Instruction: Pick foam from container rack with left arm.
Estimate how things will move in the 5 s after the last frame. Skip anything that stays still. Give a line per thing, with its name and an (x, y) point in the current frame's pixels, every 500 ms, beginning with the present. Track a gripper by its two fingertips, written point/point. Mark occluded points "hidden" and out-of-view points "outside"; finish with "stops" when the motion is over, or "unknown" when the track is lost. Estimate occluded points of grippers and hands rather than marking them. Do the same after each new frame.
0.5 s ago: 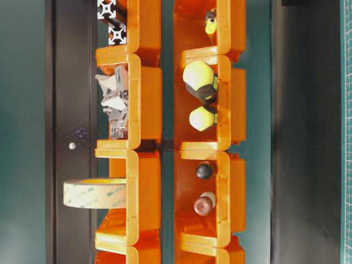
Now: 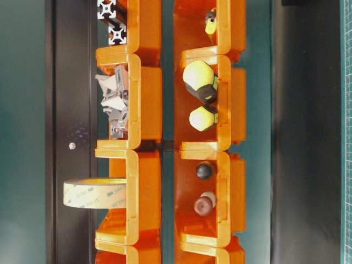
roll of foam tape: (102, 194) (102, 194) (102, 194) (102, 194) (102, 194) (81, 185) (30, 166) (50, 178) (142, 200) (191, 204) (194, 193)
black two-finger gripper: outside outside (0, 214)/(48, 240) (22, 193)/(72, 222) (53, 167)/(92, 203) (61, 153)/(89, 199) outside outside (120, 177)/(130, 184) (192, 186)/(201, 199) (203, 174)/(210, 186)

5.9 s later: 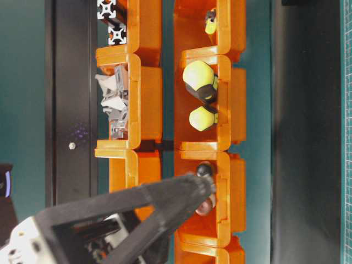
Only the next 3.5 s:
black two-finger gripper: (208, 179)/(212, 188) (154, 226)/(158, 234) outside outside outside outside outside outside

